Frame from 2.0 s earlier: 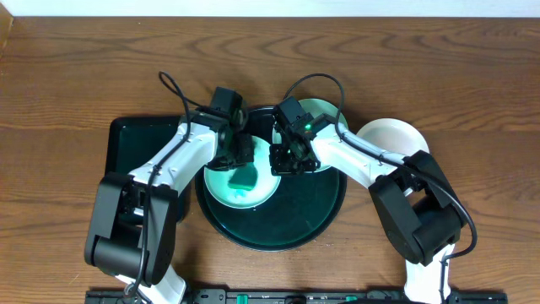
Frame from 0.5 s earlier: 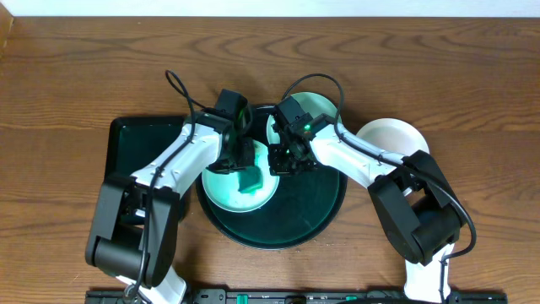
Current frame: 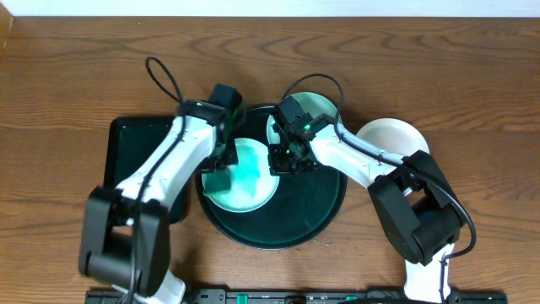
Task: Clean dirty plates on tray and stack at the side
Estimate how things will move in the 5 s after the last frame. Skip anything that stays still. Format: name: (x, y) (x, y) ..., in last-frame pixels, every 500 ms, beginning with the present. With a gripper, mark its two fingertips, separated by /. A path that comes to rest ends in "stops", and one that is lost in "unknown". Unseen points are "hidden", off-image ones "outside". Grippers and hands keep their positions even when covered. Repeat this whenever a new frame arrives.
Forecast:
green sponge: (216, 171) (177, 158) (160, 160) stops
mint green plate: (240, 175) (240, 174) (246, 175) (248, 158) (249, 142) (255, 133) (268, 137) (386, 114) (392, 145) (392, 148) (391, 151)
robot's left gripper: (211, 164)/(213, 164) (169, 150)/(171, 149) (151, 152)/(152, 151) stops
robot's right gripper: (277, 170)/(277, 170) (276, 169)/(276, 169) (281, 158)/(281, 158) (285, 142)/(285, 142) (278, 132)/(278, 132) (276, 131)/(276, 131) (302, 123)/(302, 123) (430, 123)/(430, 123) (433, 155)/(433, 156) (394, 128)/(411, 132) (336, 108)/(350, 104)

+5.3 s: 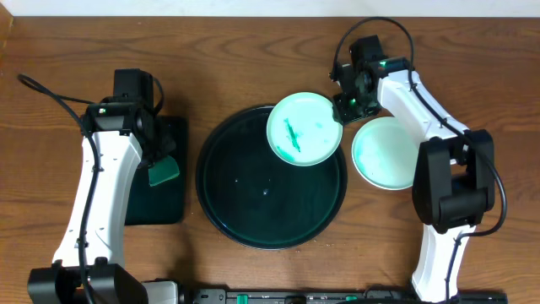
green sponge: (160, 160) (160, 160) (162, 159) (178, 157) (228, 150) (250, 162) (262, 167) (255, 165) (249, 164) (244, 163) (211, 154)
mint green plate: (305, 128) (302, 131) (286, 146) (265, 161) stops
robot's left gripper: (151, 152)/(152, 151) (151, 152)/(152, 151) (151, 152)/(153, 151) (163, 148)/(165, 147) (231, 144)/(233, 144) (259, 158)/(260, 158) (258, 161)/(260, 161) (253, 160)/(255, 160) (261, 152)/(262, 152) (239, 157)/(240, 157) (207, 144)/(209, 143)
robot's right gripper: (336, 117)/(345, 115) (333, 120)/(333, 120) (316, 133)/(316, 133) (301, 161)/(301, 161) stops

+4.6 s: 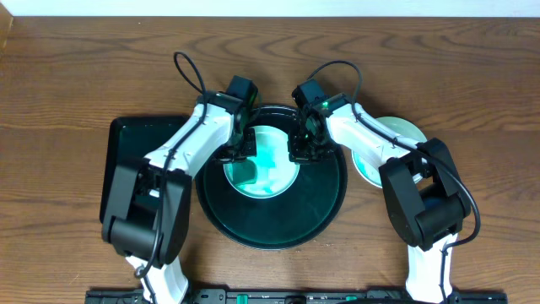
green sponge: (243, 163) (203, 152) (157, 160) stops
mint green plate: (262, 162) (262, 161) (270, 153) (274, 142) (273, 136) (277, 132) (327, 119) (391, 129) (391, 144) (391, 153) (391, 153)
robot's left gripper: (236, 159)/(238, 159) (197, 144)/(198, 143) (148, 153)/(150, 152) (141, 152)/(143, 152) (141, 153)/(143, 152) (143, 154)/(145, 153) (144, 154)/(146, 153) (144, 154)/(146, 153) (144, 154)/(146, 153) (144, 146)/(146, 145) (144, 156)/(161, 154)
robot's right gripper: (298, 161)/(298, 161) (298, 161)/(298, 161) (305, 139)/(305, 139) (299, 130)/(299, 130) (298, 123)/(298, 123) (301, 135)/(301, 135) (368, 117)/(368, 117) (432, 141)/(432, 141) (422, 158)/(429, 161) (401, 124)/(414, 128) (376, 124)/(390, 126)

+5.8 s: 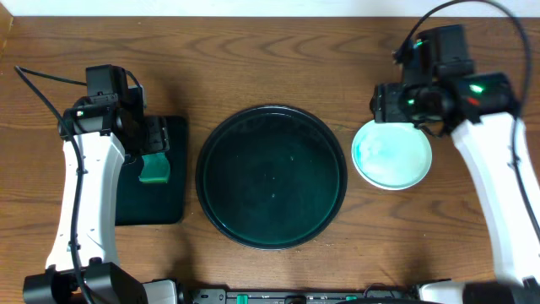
robot's left gripper: (133, 142)/(164, 138) (133, 142)/(165, 138) (133, 142)/(165, 138) (133, 142)/(165, 138) (133, 142)/(165, 138) (133, 142)/(165, 138) (133, 142)/(165, 138) (133, 142)/(165, 138) (130, 141)/(162, 136) (114, 153)/(152, 148) (122, 146)/(160, 143)
robot's right gripper: (373, 103)/(407, 102) (405, 130)/(462, 126) (436, 139)/(502, 138) (444, 142)/(506, 147) (412, 163)/(462, 165) (400, 171)/(447, 172) stops

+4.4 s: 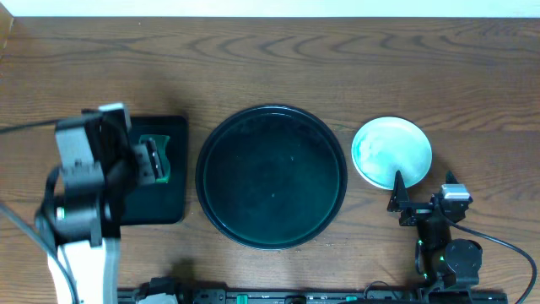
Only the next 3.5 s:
robot's left gripper: (116, 152)/(153, 147) (119, 143)/(157, 140) (136, 165)/(172, 164) (143, 172)/(177, 172) stops

